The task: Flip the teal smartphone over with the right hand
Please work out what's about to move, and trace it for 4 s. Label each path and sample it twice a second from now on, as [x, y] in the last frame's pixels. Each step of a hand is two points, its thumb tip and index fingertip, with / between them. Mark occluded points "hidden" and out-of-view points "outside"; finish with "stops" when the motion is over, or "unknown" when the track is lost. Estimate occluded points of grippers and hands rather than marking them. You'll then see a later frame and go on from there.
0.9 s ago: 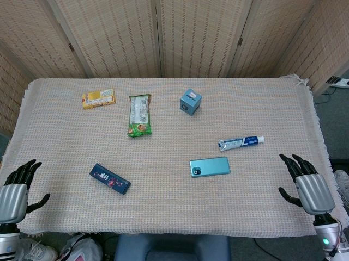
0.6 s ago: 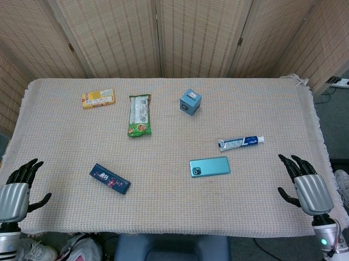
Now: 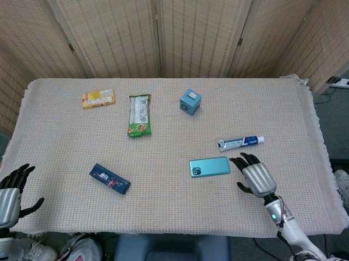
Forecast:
teal smartphone: [210, 167] [210, 167] [210, 167] [210, 167] [208, 163] [207, 155] [209, 165] [208, 169] [208, 169]
right robot hand: [238, 183]/[230, 159] [222, 177]/[215, 158] [216, 176]/[209, 158] [215, 176]/[209, 158] [214, 171]/[208, 158] [212, 159]/[207, 152] [214, 170]/[207, 158] [214, 167]/[201, 142] [244, 165]/[236, 136]

